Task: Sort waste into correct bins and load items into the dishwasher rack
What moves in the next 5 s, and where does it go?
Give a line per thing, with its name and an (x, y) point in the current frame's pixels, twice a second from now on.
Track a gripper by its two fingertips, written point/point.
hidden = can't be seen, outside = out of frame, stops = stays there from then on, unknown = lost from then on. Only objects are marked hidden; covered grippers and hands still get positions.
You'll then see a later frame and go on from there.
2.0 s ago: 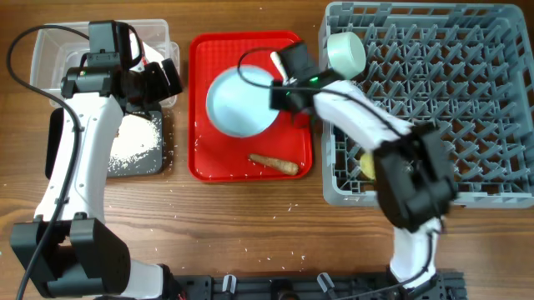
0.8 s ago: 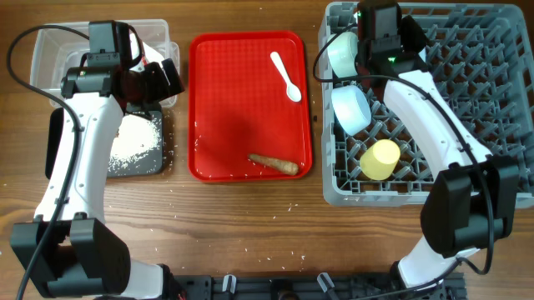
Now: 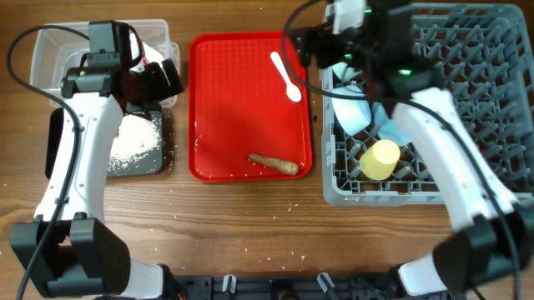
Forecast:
white plastic spoon: (286, 77) (286, 77) (287, 71) (288, 64) (347, 109) (421, 167) stops
carrot: (275, 164) (275, 164) (275, 164) (275, 164) (275, 164) (275, 164) (275, 164) (275, 164) (274, 166) (264, 157) (107, 122)
robot's left gripper: (141, 97)/(180, 81) (141, 97)/(180, 82) (141, 97)/(180, 82) (141, 97)/(180, 82) (141, 97)/(180, 82) (141, 97)/(180, 81) (141, 97)/(180, 82) (240, 132)/(269, 116) (264, 165)/(287, 152) (265, 159)/(268, 157) (103, 120)/(104, 116)
robot's right gripper: (289, 34)/(326, 21) (269, 73)/(292, 67) (280, 87)/(282, 87) (281, 72)/(282, 72) (403, 72)/(404, 73) (442, 146)/(447, 154) (424, 134)/(445, 151) (423, 118)/(468, 143) (421, 120)/(466, 144) (421, 119)/(466, 143) (422, 112)/(467, 136)

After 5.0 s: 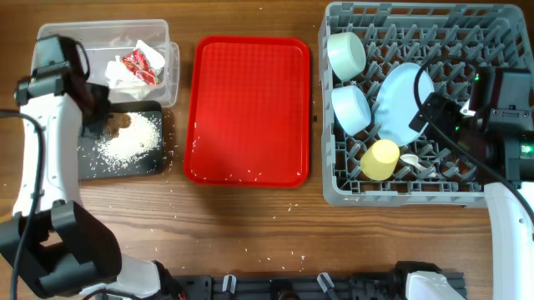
carrot: (107, 122) (113, 148) stops
robot's left gripper: (103, 120)/(104, 116) (108, 161)/(114, 137) (45, 140)/(70, 97) (45, 140)/(70, 97) (45, 140)/(71, 97) (45, 140)/(70, 97) (79, 127)/(113, 93) (116, 156)/(157, 145) (127, 163)/(167, 155) stops
robot's right gripper: (422, 112)/(467, 136) (421, 109)/(466, 133) (426, 85)/(480, 96) (423, 98)/(480, 100) (380, 151)/(424, 149) stops

